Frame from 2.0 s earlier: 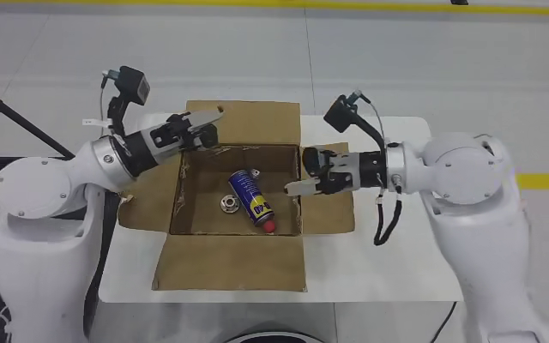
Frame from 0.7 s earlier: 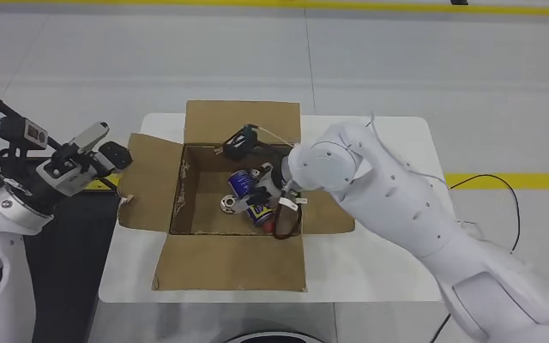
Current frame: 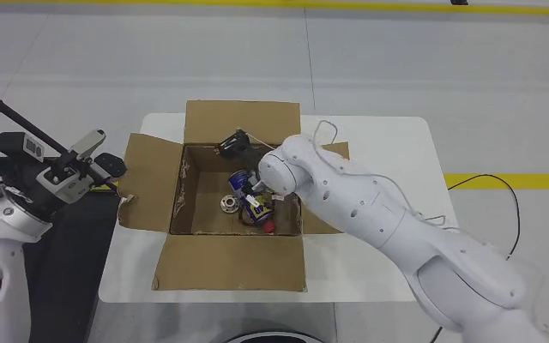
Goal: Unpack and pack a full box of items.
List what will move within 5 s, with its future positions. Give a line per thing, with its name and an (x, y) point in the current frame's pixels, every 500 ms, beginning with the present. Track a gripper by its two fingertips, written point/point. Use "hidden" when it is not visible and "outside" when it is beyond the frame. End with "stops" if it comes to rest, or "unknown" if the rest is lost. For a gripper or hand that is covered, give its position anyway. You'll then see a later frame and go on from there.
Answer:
robot's left gripper: (119, 162)/(98, 131) (112, 168)/(87, 136) (116, 171)/(93, 139) (120, 175)/(97, 144) (128, 178)/(108, 148) (128, 178)/(107, 148) (130, 178)/(110, 148) (130, 179)/(110, 149) (128, 181)/(108, 151) (126, 183)/(107, 153) (125, 184)/(105, 154)
robot's right gripper: (235, 195)/(269, 169) (245, 182)/(264, 169) (231, 176)/(247, 161) (221, 186)/(256, 152) (221, 189)/(250, 146) (243, 188)/(256, 165) (252, 182)/(264, 164) (254, 181)/(265, 166) (254, 182)/(265, 168) (254, 181)/(262, 170) (258, 172)/(259, 171)

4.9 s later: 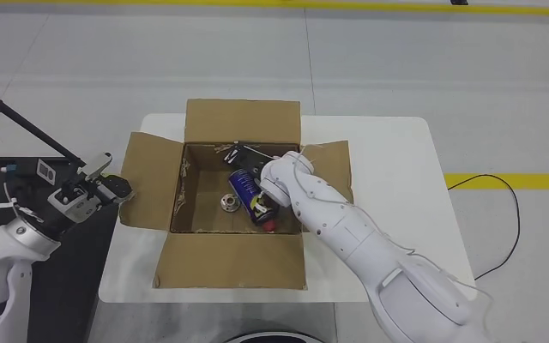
white ring: hidden (255, 162) (261, 163) (269, 162) (273, 158) (315, 165) (357, 173) (389, 182) (385, 202) (373, 211) (367, 216)
robot's left gripper: (125, 184)/(105, 154) (129, 184)/(108, 154) (131, 183)/(108, 153) (124, 180)/(98, 150) (117, 177)/(82, 147) (118, 175)/(69, 148) stops
robot's right gripper: (258, 174)/(258, 173) (257, 166)/(258, 166) (260, 167)/(261, 166) (269, 169)/(270, 168) (275, 162)/(276, 162) (344, 158)/(345, 158) (391, 183)/(392, 183) (384, 187)/(385, 187) (388, 205)/(388, 206) (369, 212)/(370, 213) (362, 213)/(370, 222)

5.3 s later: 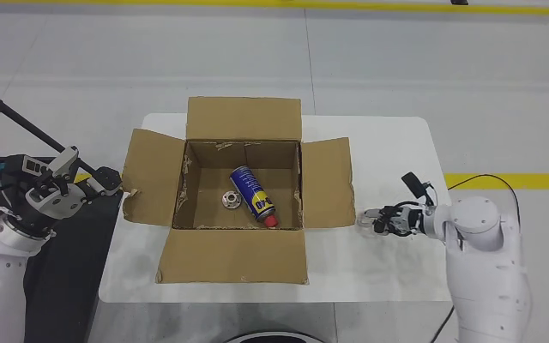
white ring: (365, 220) (369, 211) (363, 205) (356, 200) (356, 199) hidden hidden hidden hidden hidden (357, 199)
blue WD-40 spray can: (254, 196) (254, 196) (254, 196) (254, 196) (254, 196) (254, 196) (254, 196) (254, 196) (248, 188) (235, 171) (267, 149)
robot's left gripper: (118, 175)/(69, 148) (118, 175)/(69, 148) (114, 173)/(61, 147) (112, 174)/(59, 148) (114, 177)/(61, 151) (108, 180)/(53, 154) stops
robot's right gripper: (363, 210)/(376, 224) (370, 185)/(397, 207) (344, 144)/(377, 147) (330, 138)/(363, 140) (287, 161)/(326, 144) (224, 206)/(260, 170) (232, 213)/(270, 184) (237, 209)/(269, 188) (239, 193)/(260, 180) (218, 182)/(240, 167) (245, 159)/(270, 143)

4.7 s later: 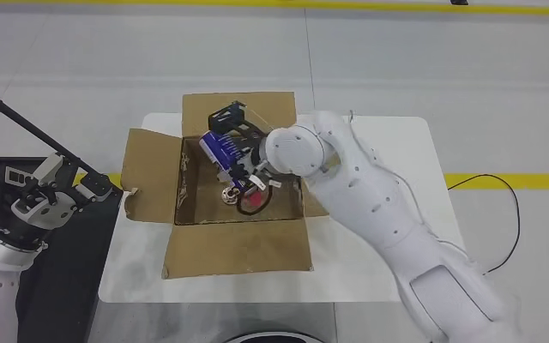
blue WD-40 spray can: (231, 165) (285, 141) (349, 153) (388, 177) (409, 209) (396, 211) (387, 210) (382, 211) stops
robot's left gripper: (108, 180)/(53, 154) (106, 171)/(53, 146) stops
robot's right gripper: (219, 177)/(242, 161) (269, 151)/(295, 136) (336, 151)/(363, 145) (370, 190)/(397, 186) (396, 215)/(424, 214) (380, 209)/(406, 209) (370, 209)/(396, 211) (366, 210)/(391, 212) (365, 211)/(390, 214) (366, 210)/(393, 213) (365, 209)/(399, 213)

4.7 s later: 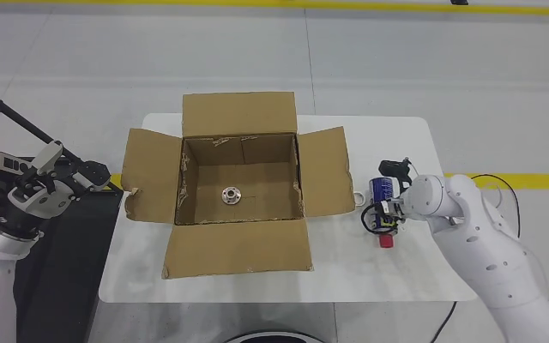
robot's left gripper: (106, 169)/(53, 143) (106, 169)/(53, 143) (106, 169)/(53, 143) (100, 166)/(44, 141) (85, 165)/(25, 140) stops
robot's right gripper: (365, 209)/(397, 213) (365, 209)/(401, 213) (369, 192)/(419, 194) (359, 159)/(416, 152) (280, 155)/(328, 131) (222, 195)/(261, 162) (213, 207)/(242, 181) (210, 207)/(237, 185) (218, 203)/(238, 188) (222, 201)/(238, 189) (226, 193)/(232, 189)

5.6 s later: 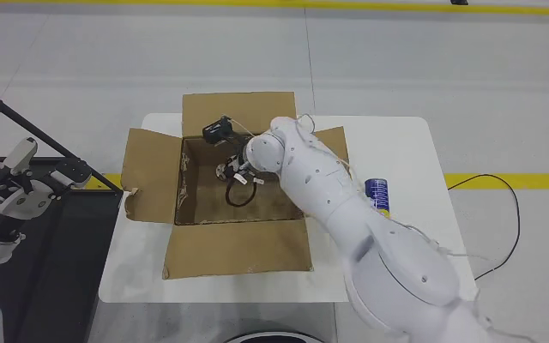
round metal flange: (226, 171) (222, 174) (223, 183) (233, 183) (263, 164) (343, 155) (377, 171) (396, 193) (407, 206) (409, 211) (407, 213)
robot's right gripper: (223, 173)/(229, 169) (218, 175)/(223, 170) (223, 189)/(228, 182) (226, 190)/(230, 182) (252, 171)/(258, 164) (344, 153)/(353, 150) (394, 172)/(403, 172) (401, 197)/(409, 197) (404, 207)/(412, 207) (407, 210)/(415, 210) (401, 210)/(419, 212)

